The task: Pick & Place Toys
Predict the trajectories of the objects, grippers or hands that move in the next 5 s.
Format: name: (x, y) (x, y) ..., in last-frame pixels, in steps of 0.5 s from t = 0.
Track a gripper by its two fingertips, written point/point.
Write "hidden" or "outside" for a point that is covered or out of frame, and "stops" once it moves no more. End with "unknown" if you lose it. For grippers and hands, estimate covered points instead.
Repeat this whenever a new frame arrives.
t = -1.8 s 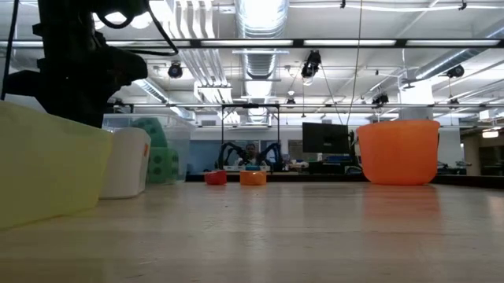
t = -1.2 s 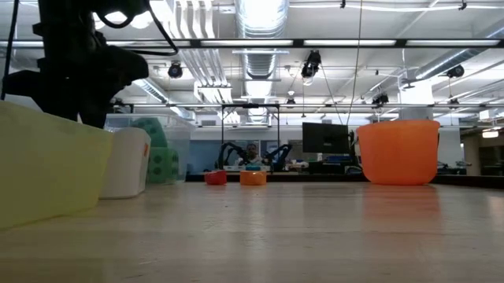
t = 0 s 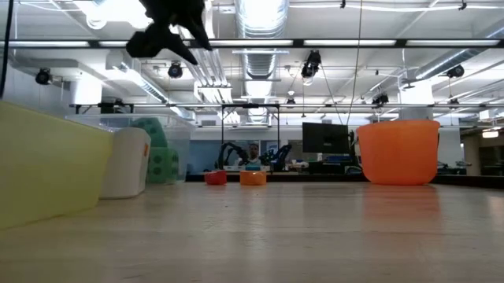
robot's left gripper: (197, 62)/(208, 50) (221, 73)/(229, 63) (229, 102)/(238, 97) (231, 118)/(243, 113) (238, 115)/(250, 109) (239, 114)/(251, 108) (237, 115)/(249, 109) (225, 119)/(236, 115) (223, 127)/(236, 123) (218, 135)/(237, 129) (221, 147)/(234, 143)

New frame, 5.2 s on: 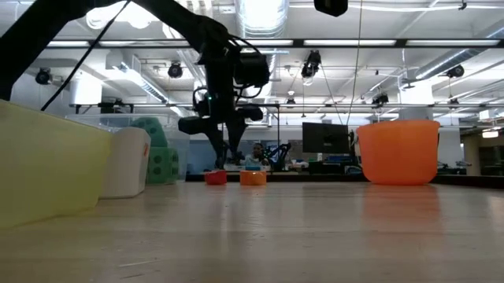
small red toy: (215, 178) (215, 178) (215, 178) (209, 178) (206, 178) (205, 178) (200, 178) stops
robot's left gripper: (221, 156)/(233, 152) (216, 160)/(227, 157) (212, 168)/(223, 165) (211, 179)/(222, 177) (203, 178)/(214, 176) (201, 177)/(211, 175) (202, 175)/(203, 175) (212, 178)/(212, 178) (204, 156)/(204, 156) (193, 149)/(200, 150) (194, 147)/(208, 149)

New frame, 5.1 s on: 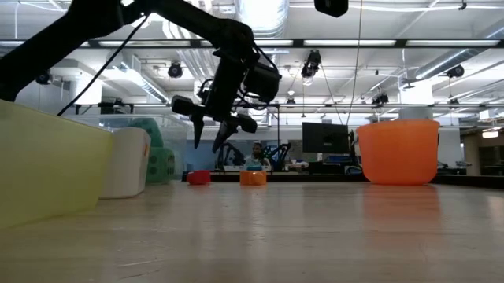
robot's left gripper: (195, 147)/(211, 150) (199, 156)/(215, 163) (198, 155)/(215, 162) (195, 158)/(212, 164) (186, 157)/(202, 164) (186, 160)/(202, 167) (193, 159)/(199, 161) (195, 161)/(195, 162) (195, 165)/(195, 165) (197, 161)/(197, 161) (202, 162)/(203, 162)

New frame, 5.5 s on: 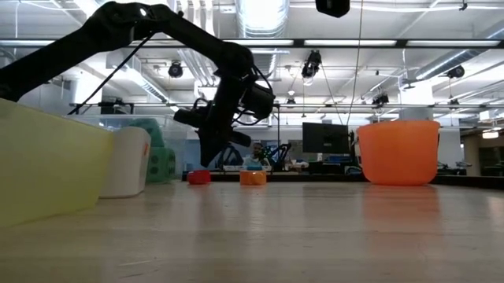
small red toy: (198, 178) (198, 178) (198, 178) (199, 178) (200, 178) (201, 178) (200, 178) (203, 178) (229, 177) (243, 176) (243, 176)
robot's left gripper: (202, 164)/(203, 164) (203, 157)/(203, 157) (196, 164)/(196, 164) (198, 170)/(199, 171) (198, 151)/(198, 151) (195, 152)/(210, 156) (186, 168)/(208, 173) (190, 181)/(211, 184) (198, 183)/(201, 183) (206, 174)/(207, 174) (237, 158)/(241, 158)

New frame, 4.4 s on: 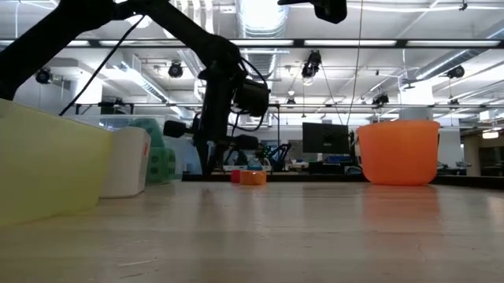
robot's left gripper: (203, 179)/(204, 179) (238, 159)/(239, 159) (216, 155)/(238, 154) (197, 107)/(198, 107) (166, 85)/(168, 84) (142, 84)/(144, 83) (151, 83)/(153, 81) stops
robot's right gripper: outside/(277, 9) outside/(277, 9) outside/(277, 9) outside/(277, 9) outside/(277, 9) outside outside outside/(269, 11) (268, 35)/(284, 51) (258, 79)/(276, 91) (252, 104)/(272, 116)

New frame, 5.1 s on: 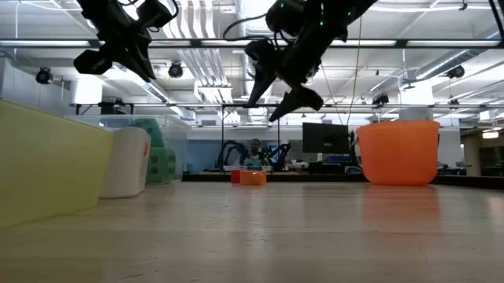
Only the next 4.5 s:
small orange toy: (253, 178) (253, 178) (253, 178) (253, 178) (253, 178) (253, 178) (274, 179) stops
robot's left gripper: (151, 82)/(153, 81) (150, 82)/(153, 81) (150, 82)/(152, 81) (150, 81)/(152, 80) (148, 79)/(151, 77) (148, 77)/(149, 75) (147, 74)/(148, 72) (145, 72)/(147, 70) (144, 68)/(145, 66) (143, 67)/(144, 64)
robot's right gripper: (250, 110)/(270, 124) (245, 128)/(264, 140) (242, 152)/(263, 163) (239, 155)/(262, 163) (240, 168)/(263, 173) (251, 175)/(274, 177) (280, 174)/(307, 169) (263, 164)/(289, 163) (262, 175)/(288, 174) (260, 186)/(287, 186)

